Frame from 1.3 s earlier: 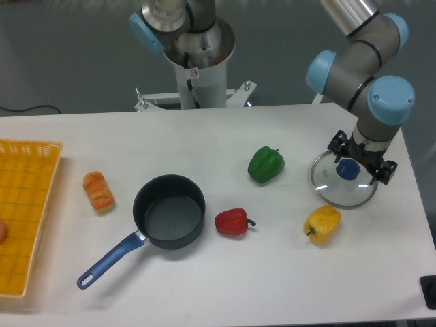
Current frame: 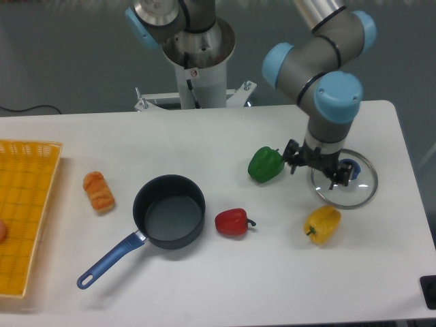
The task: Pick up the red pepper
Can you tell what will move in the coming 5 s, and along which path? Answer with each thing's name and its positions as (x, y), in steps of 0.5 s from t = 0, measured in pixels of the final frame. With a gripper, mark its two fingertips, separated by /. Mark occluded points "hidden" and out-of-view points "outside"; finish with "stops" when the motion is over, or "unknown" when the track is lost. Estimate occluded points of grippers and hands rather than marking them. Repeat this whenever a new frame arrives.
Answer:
red bell pepper: (233, 222) (233, 222) (233, 222) (233, 222) (233, 222) (233, 222) (233, 222) (233, 221) (234, 220) (241, 216) (250, 207)
gripper: (333, 185)/(297, 171) (306, 204)/(268, 196) (284, 217)/(256, 194) (253, 228)/(235, 199) (243, 228)/(229, 198) (243, 229)/(228, 198) (244, 230)/(229, 200) (244, 229)/(231, 205) (245, 228)/(233, 207) (253, 223)/(240, 203) (266, 211)/(251, 191)

